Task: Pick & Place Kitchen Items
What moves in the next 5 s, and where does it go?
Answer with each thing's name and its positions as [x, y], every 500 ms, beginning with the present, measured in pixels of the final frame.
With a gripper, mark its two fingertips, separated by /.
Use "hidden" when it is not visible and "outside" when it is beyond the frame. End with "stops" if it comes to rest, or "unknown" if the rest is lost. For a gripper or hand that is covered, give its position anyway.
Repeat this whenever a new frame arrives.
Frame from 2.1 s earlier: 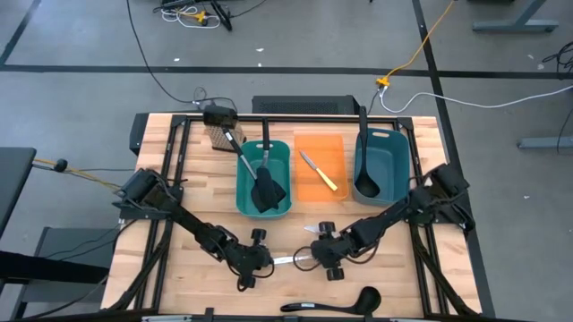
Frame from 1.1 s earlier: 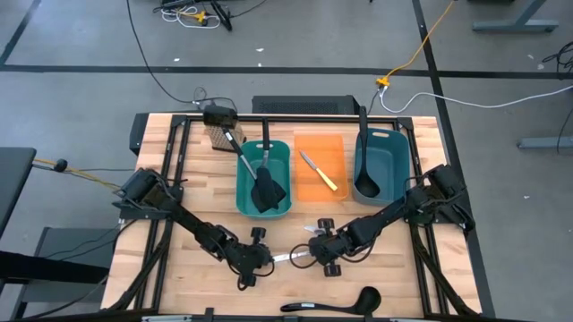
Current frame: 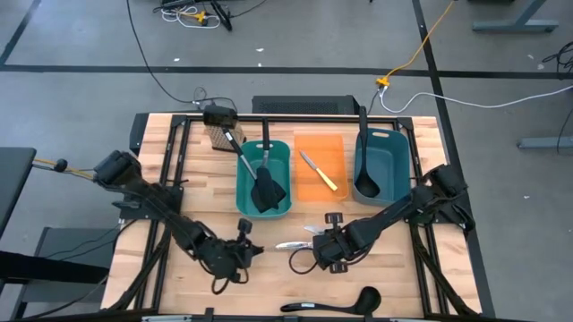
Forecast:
silver table knife: [309, 244] [308, 220] [312, 148] [310, 146] [318, 151] [317, 156] [318, 159] [319, 162] stops
robot's left gripper: [265, 251]/[265, 251] [252, 227]/[252, 228] [240, 194]/[240, 196] stops
robot's right gripper: [326, 246]/[326, 242] [327, 223]/[327, 219] [332, 164]/[334, 161] [324, 162]/[326, 159] [326, 166]/[329, 164] [325, 171]/[327, 170] [325, 172]/[328, 171] [326, 174]/[329, 172] [327, 177]/[330, 175] [321, 169]/[324, 167] [321, 164]/[322, 164]

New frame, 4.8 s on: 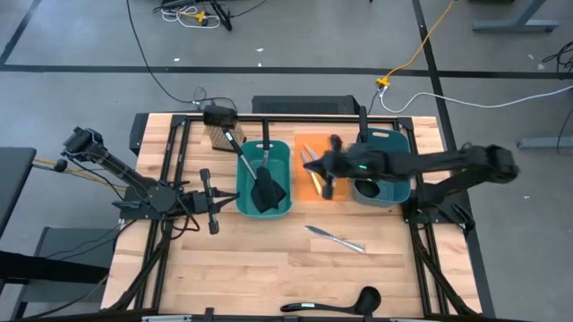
black ladle: [336, 303] [336, 303] [336, 303] [336, 303] [336, 303] [336, 303] [336, 303] [336, 303] [335, 301] [336, 286] [358, 254]
robot's right gripper: [304, 164]/[304, 163] [335, 177]/[335, 177] [334, 227]/[334, 223] [330, 241]/[331, 229] [326, 264]/[324, 256] [328, 295]/[327, 282] outside/[320, 310] [318, 319]/[317, 304] [321, 313]/[321, 298] [322, 295]/[322, 292] [325, 261]/[325, 258]

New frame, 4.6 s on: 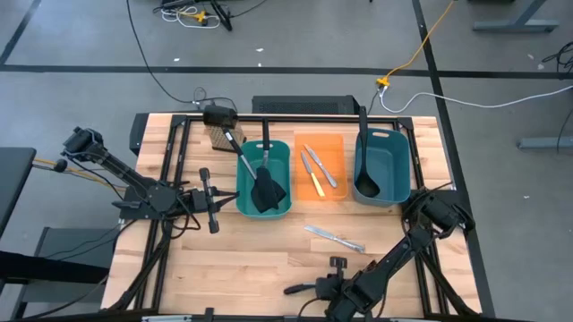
black ladle: [337, 282] [364, 247] [390, 212] [394, 193] [403, 153] [392, 136] [374, 143] [374, 147] [377, 151] [376, 154] [375, 156]
robot's right gripper: [324, 289]/[324, 287] [328, 251]/[328, 248] [352, 216]/[352, 213] [374, 198]/[373, 195] [394, 131]/[396, 130] [384, 123]/[386, 122] [366, 130]/[369, 129] [362, 135]/[364, 135] [369, 137]/[371, 137] [369, 142]/[371, 142] [363, 140]/[372, 141]

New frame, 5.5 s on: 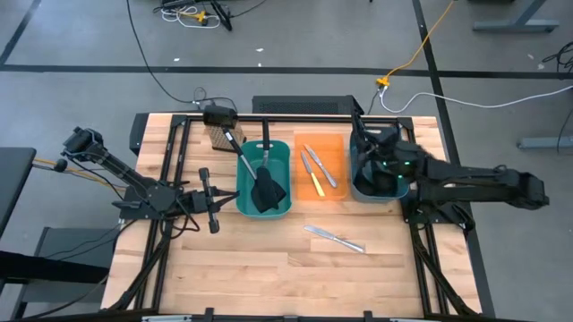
silver table knife: [335, 239] [335, 239] [335, 239] [335, 239] [335, 239] [335, 239] [335, 239] [333, 241] [327, 245] [322, 249] [320, 252]
robot's right gripper: [354, 135]/[361, 131] [369, 165]/[369, 165] [367, 180]/[367, 180] [365, 175]/[365, 175] [347, 203]/[347, 202] [332, 233]/[332, 226] [334, 244]/[338, 235] [334, 244]/[335, 241] [331, 246]/[331, 244] [324, 252]/[324, 250] [320, 254]/[320, 253]

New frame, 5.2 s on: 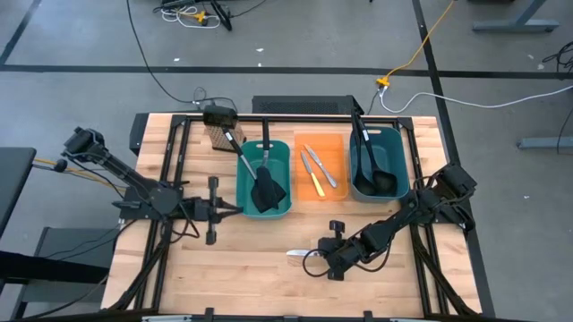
robot's left gripper: [243, 209]/[243, 209] [275, 248]/[275, 248] [301, 262]/[301, 262] [292, 258]/[292, 258] [292, 260]/[292, 260] [292, 260]/[292, 260] [289, 259]/[289, 259] [292, 261]/[292, 261] stops

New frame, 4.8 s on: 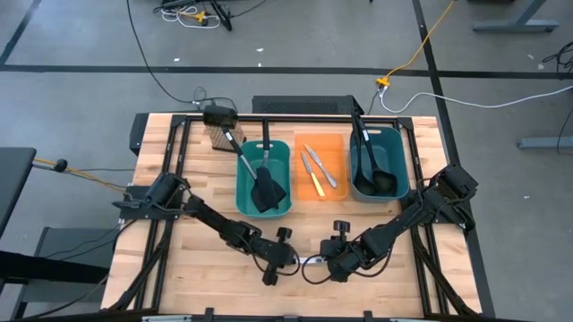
robot's right gripper: [325, 254]/[326, 248] [335, 259]/[335, 250] [345, 269]/[345, 257] [349, 268]/[349, 257] [348, 264]/[348, 261] [350, 260]/[350, 260] [350, 258]/[350, 257] [357, 250]/[357, 249] [363, 272]/[363, 271] [365, 275]/[365, 275] [360, 272]/[360, 271]

